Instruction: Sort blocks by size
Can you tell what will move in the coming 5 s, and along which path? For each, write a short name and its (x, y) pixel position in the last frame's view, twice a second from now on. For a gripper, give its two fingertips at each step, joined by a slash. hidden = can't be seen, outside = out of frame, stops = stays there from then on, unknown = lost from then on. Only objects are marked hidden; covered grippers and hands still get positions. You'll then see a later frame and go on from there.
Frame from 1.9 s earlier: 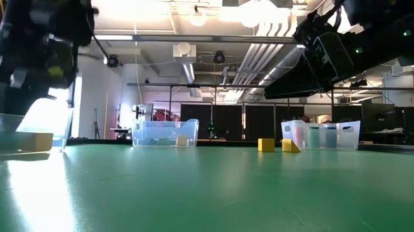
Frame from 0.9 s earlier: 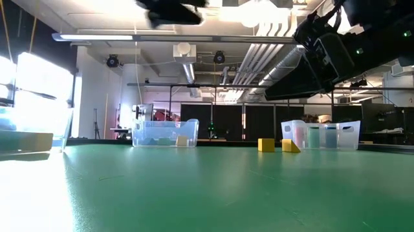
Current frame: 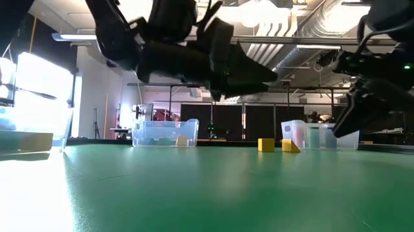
yellow triangular block: (290, 146) (290, 146) (290, 146) (290, 146) (286, 138) (275, 117) (265, 96) (258, 89) (255, 82) hidden hidden
robot's left gripper: (268, 88)/(276, 79) (258, 127)/(269, 118) (261, 128)/(272, 120) (261, 129)/(272, 121) (261, 129)/(272, 121) (265, 108)/(276, 107) (259, 73)/(266, 83) (253, 74)/(261, 84) (252, 81)/(259, 88) (257, 85)/(258, 87) (255, 91)/(257, 92)
robot's right gripper: (331, 136)/(330, 132) (320, 134)/(318, 134) (291, 121)/(297, 122) (289, 139)/(294, 138) (282, 152)/(286, 150) (289, 142)/(289, 141) (262, 90)/(262, 92) (251, 76)/(250, 79) (250, 71)/(248, 74) (251, 72)/(249, 77) (254, 60)/(252, 71)

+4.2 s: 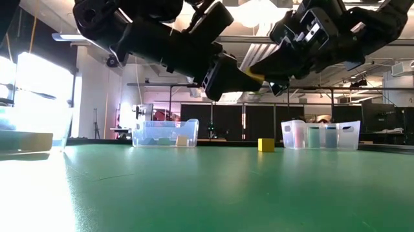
yellow triangular block: (254, 79) hidden hidden hidden hidden hidden (176, 137) stops
robot's left gripper: (254, 83)/(259, 87) (256, 86)/(258, 87) (232, 97)/(234, 97) (166, 117)/(167, 117) (166, 131)/(168, 131) (170, 137)/(173, 137) (168, 132)/(174, 132) (188, 97)/(193, 98) (249, 86)/(255, 83) (274, 107)/(283, 107) (266, 130)/(280, 131)
robot's right gripper: (250, 71)/(248, 74) (254, 67)/(248, 78) (266, 62)/(266, 71) (280, 62)/(278, 70) (281, 64)/(279, 72) (283, 68)/(281, 76) (286, 73)/(284, 80) (292, 85)/(292, 90) (326, 96)/(317, 105) (323, 68)/(314, 78) (323, 69)/(315, 79)

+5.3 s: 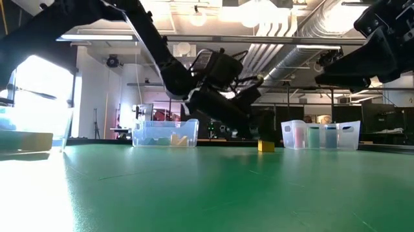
yellow cube: (266, 145) (268, 145) (281, 136) (270, 107) (203, 104) (162, 87) (153, 20) (115, 21) (71, 71) (23, 121) (25, 122)
robot's left gripper: (265, 139)/(279, 141) (269, 148)/(281, 151) (280, 141)/(285, 142) (273, 99)/(278, 104) (198, 108)/(199, 113) (161, 103)/(163, 105) (158, 31)/(161, 26) (121, 14)/(122, 7) (70, 84)/(74, 80) (12, 126)/(16, 128) (12, 127)/(18, 129)

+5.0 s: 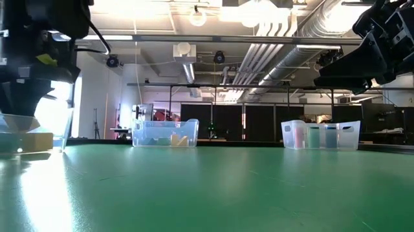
yellow cube: (25, 122) (19, 126) (10, 137) (6, 142) stops
yellow cube: (38, 142) (50, 142) stops
robot's left gripper: (12, 127)/(18, 129) (7, 129)/(13, 130) outside outside (167, 53)/(163, 33) (199, 27)/(198, 17) (153, 25)/(152, 24) (131, 38)/(131, 38) (112, 41)/(112, 41) (107, 58)/(107, 58) (107, 64)/(107, 64)
robot's right gripper: (319, 73)/(313, 83) (319, 76)/(314, 84) (319, 76)/(314, 85) (319, 77)/(314, 85) (320, 83)/(316, 91) (316, 74)/(316, 75) (335, 51)/(335, 51) (345, 50)/(345, 50) stops

